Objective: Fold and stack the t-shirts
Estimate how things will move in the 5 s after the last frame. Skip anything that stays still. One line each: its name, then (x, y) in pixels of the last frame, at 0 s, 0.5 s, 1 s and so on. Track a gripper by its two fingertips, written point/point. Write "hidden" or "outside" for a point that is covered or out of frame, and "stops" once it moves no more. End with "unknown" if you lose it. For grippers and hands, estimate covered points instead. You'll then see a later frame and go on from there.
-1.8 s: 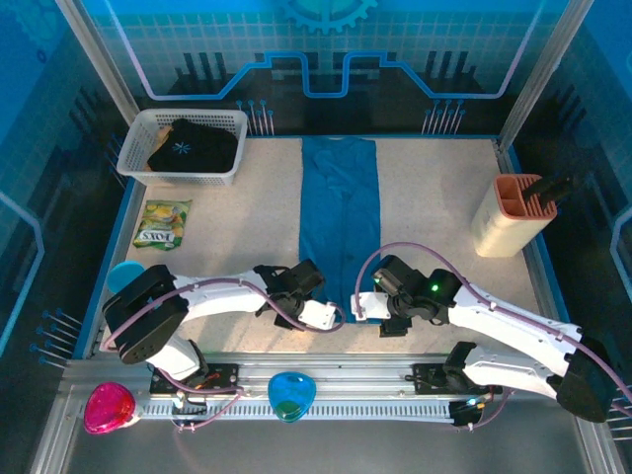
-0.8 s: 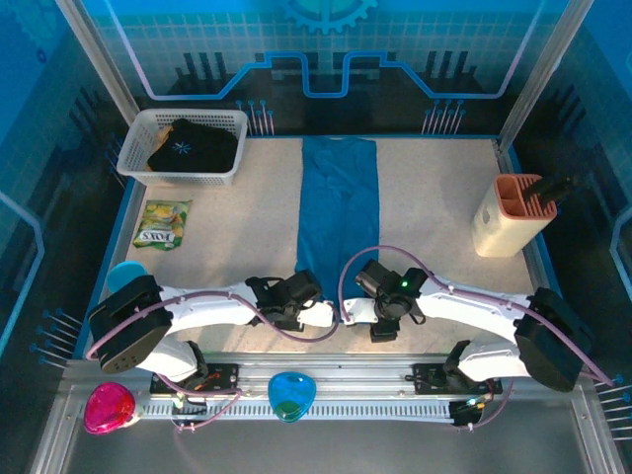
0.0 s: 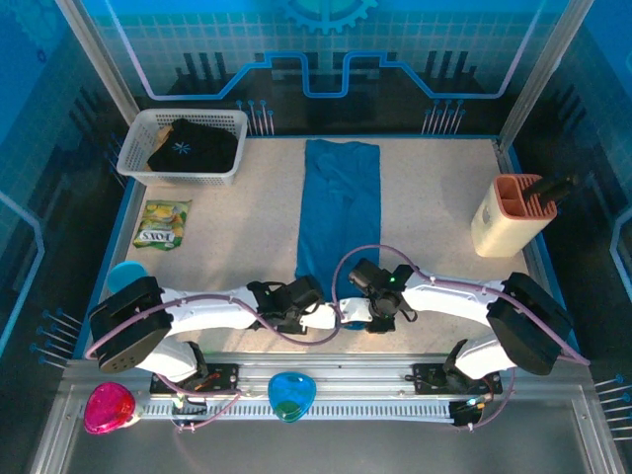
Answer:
blue t-shirt: (340, 234) (340, 226) (341, 208) (341, 204) stops
robot's left gripper: (305, 312)/(305, 312) (306, 298)/(306, 298) (306, 238)/(306, 239) (314, 218)/(314, 218) (312, 206)/(313, 206) (312, 192)/(319, 207) (291, 154)/(312, 179) (292, 180)/(304, 211) (310, 232)/(304, 261) (316, 237)/(308, 263) (315, 244)/(306, 267)
robot's right gripper: (370, 324)/(370, 320) (368, 299)/(368, 299) (378, 237)/(378, 237) (376, 218)/(376, 218) (374, 212)/(374, 211) (376, 208)/(377, 207) (378, 200)/(391, 187) (379, 226)/(387, 206) (373, 265)/(373, 243) stops

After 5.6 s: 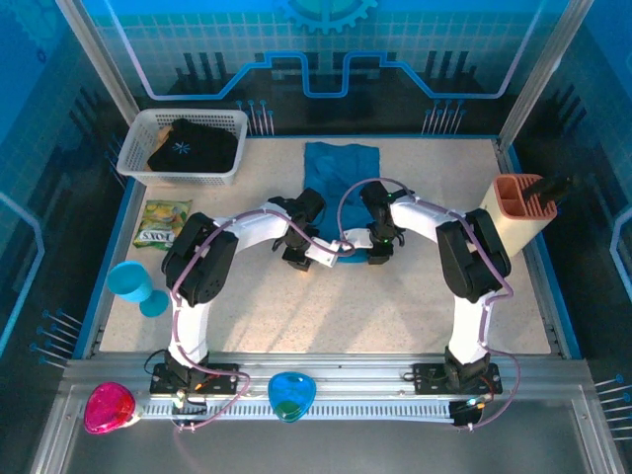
blue t-shirt: (341, 202) (341, 201) (349, 216) (353, 232) (352, 230) (352, 226) (352, 224) (352, 222) stops
robot's left gripper: (311, 254)/(306, 265) (313, 248)/(313, 249) (312, 263)/(312, 263) (314, 264)/(314, 264) (322, 225)/(322, 226) (326, 202)/(326, 202) (326, 201)/(326, 201) (325, 171)/(330, 194) (298, 152)/(315, 179) (270, 164)/(305, 177) (290, 222)/(313, 226)
robot's right gripper: (371, 261)/(370, 252) (371, 255)/(371, 255) (373, 265)/(373, 264) (378, 277)/(378, 277) (388, 244)/(388, 243) (388, 215)/(388, 215) (384, 214)/(384, 214) (383, 207)/(392, 196) (400, 177)/(415, 173) (395, 229)/(411, 232) (388, 239)/(394, 242)

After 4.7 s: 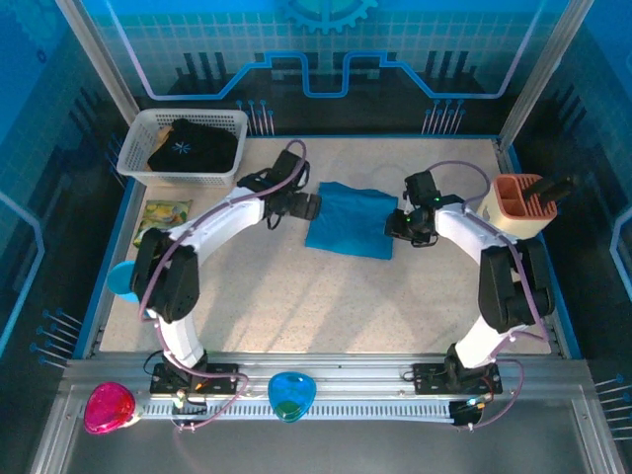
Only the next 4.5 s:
blue t-shirt: (353, 221) (350, 216) (342, 187) (339, 176) (337, 171) stops
robot's left gripper: (280, 199)/(311, 207) (298, 224)/(314, 227) (305, 195)/(312, 196) (294, 179)/(303, 180) (290, 169)/(310, 172) (270, 133)/(304, 140) (219, 196)/(257, 202) (196, 232)/(232, 232) (208, 222)/(242, 224) (206, 218)/(239, 219)
robot's right gripper: (390, 232)/(403, 235) (387, 236)/(387, 236) (377, 205)/(377, 205) (371, 180)/(371, 180) (369, 180)/(375, 182) (383, 165)/(399, 168) (419, 214)/(443, 214) (418, 227)/(450, 224) (400, 224)/(432, 216) (406, 220)/(438, 214)

